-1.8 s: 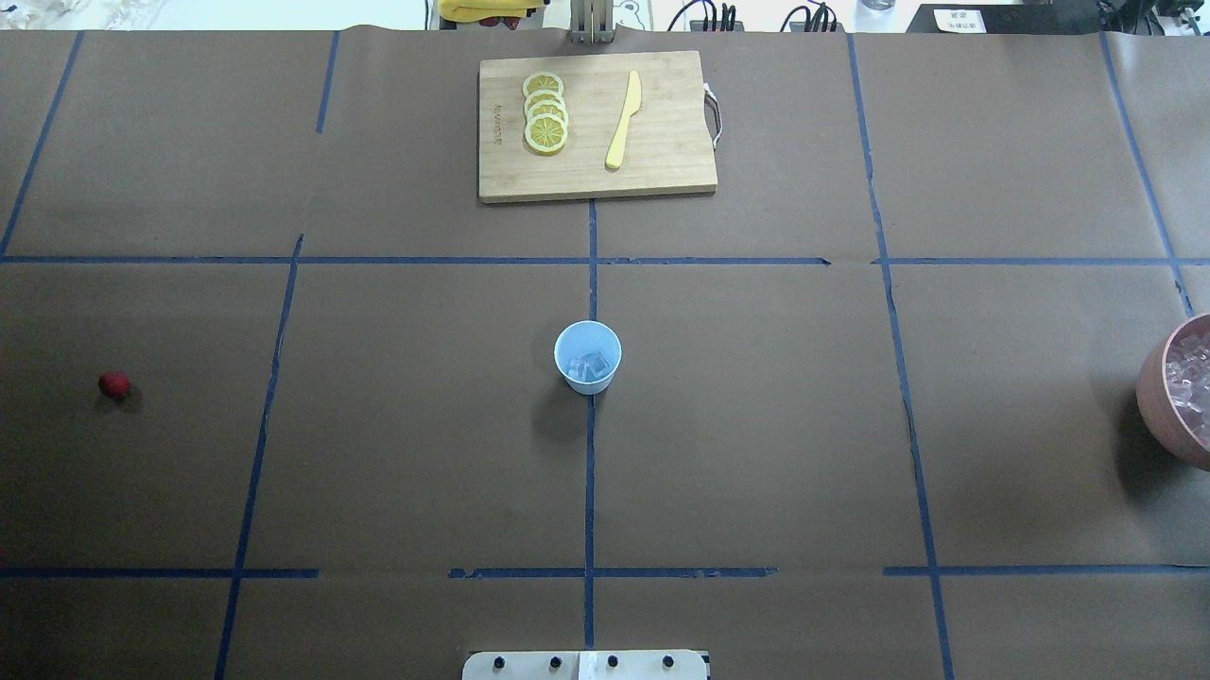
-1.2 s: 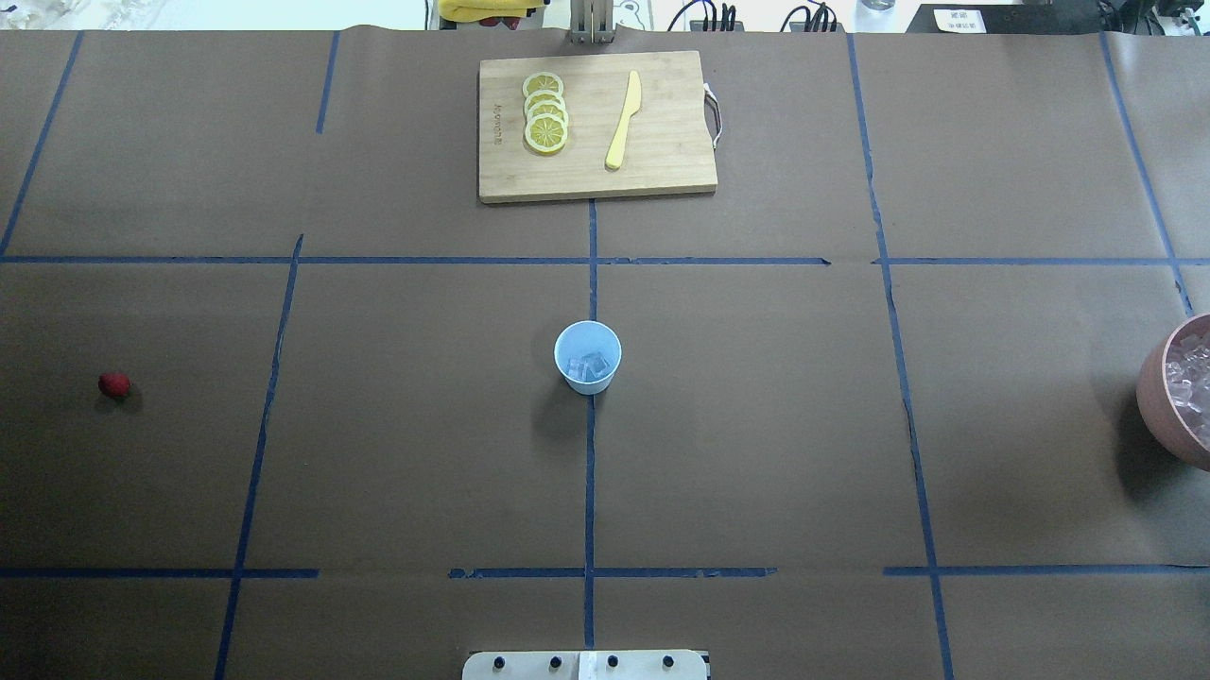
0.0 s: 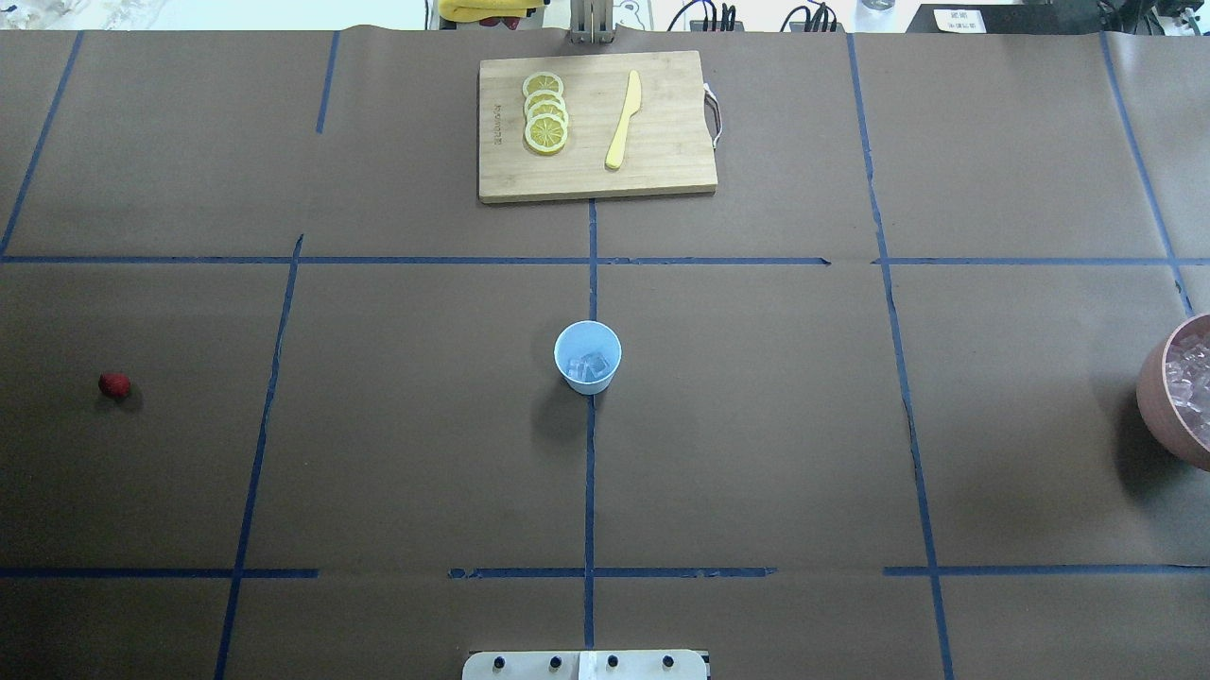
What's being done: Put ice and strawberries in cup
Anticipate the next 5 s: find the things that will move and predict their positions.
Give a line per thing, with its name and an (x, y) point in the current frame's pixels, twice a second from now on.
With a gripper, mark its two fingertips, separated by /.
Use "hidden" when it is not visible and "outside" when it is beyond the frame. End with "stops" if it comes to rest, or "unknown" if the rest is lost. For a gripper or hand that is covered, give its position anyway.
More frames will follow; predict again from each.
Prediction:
clear ice cube: hidden hidden hidden (919, 212) (728, 304) (632, 346) (596, 346) (591, 353) stops
robot's left gripper: outside outside outside outside outside outside outside outside outside outside/(14, 297) outside/(70, 311)
robot's right gripper: outside outside (1171, 210)/(1188, 205) (913, 209)/(933, 209) (710, 306)/(731, 307) (616, 343)/(636, 343) (584, 333)/(603, 334) (580, 331)/(599, 331) (556, 327)/(616, 328) (554, 311)/(634, 313) (676, 248)/(766, 248)

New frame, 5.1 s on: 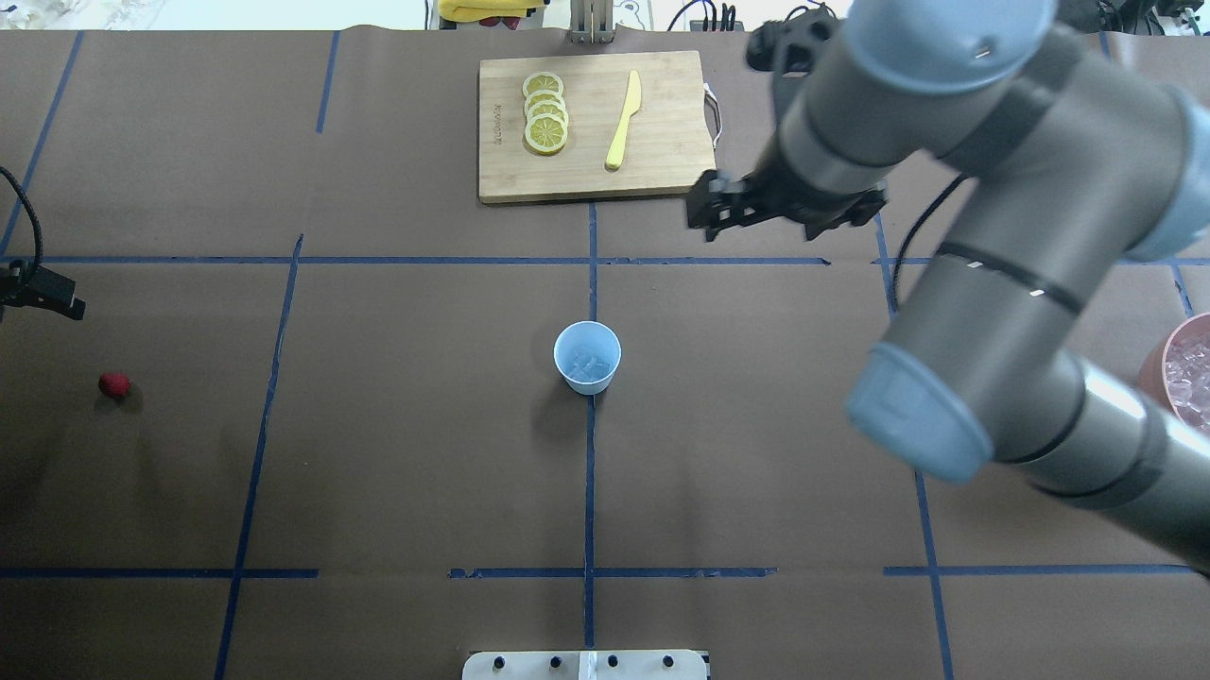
red strawberry: (115, 385) (115, 385) (115, 385) (115, 385) (115, 385) (119, 384) (210, 366) (300, 347) (391, 329) (474, 337) (557, 346)
robot's left gripper: (3, 314)/(78, 313) (37, 343)/(107, 339) (61, 367)/(131, 363) (76, 382)/(145, 378) (80, 385)/(143, 380) (100, 386)/(134, 382) (114, 377)/(138, 374) (180, 332)/(206, 328) (381, 334)/(408, 325) (539, 356)/(564, 347) (582, 351)/(607, 343)
robot's right gripper: (712, 233)/(803, 231) (893, 180)/(984, 166) (985, 167)/(1074, 149) (1010, 165)/(1099, 148) (1009, 165)/(1099, 148) (1011, 165)/(1100, 148) (1027, 160)/(1116, 144) (1132, 166)/outside outside outside outside

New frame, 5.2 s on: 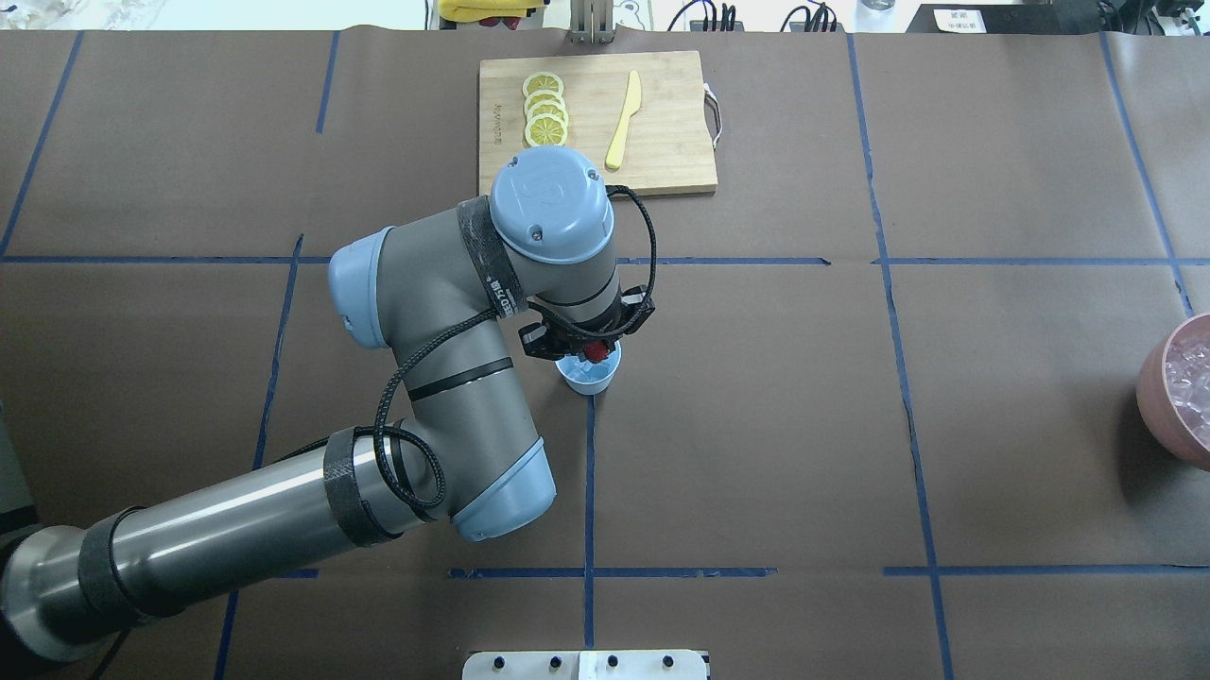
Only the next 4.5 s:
robot's left gripper: (582, 355)/(606, 347) (571, 359)/(600, 350) (542, 356)/(614, 332) (438, 312)/(517, 297) (239, 254)/(326, 261) (23, 194)/(109, 216) outside outside outside outside

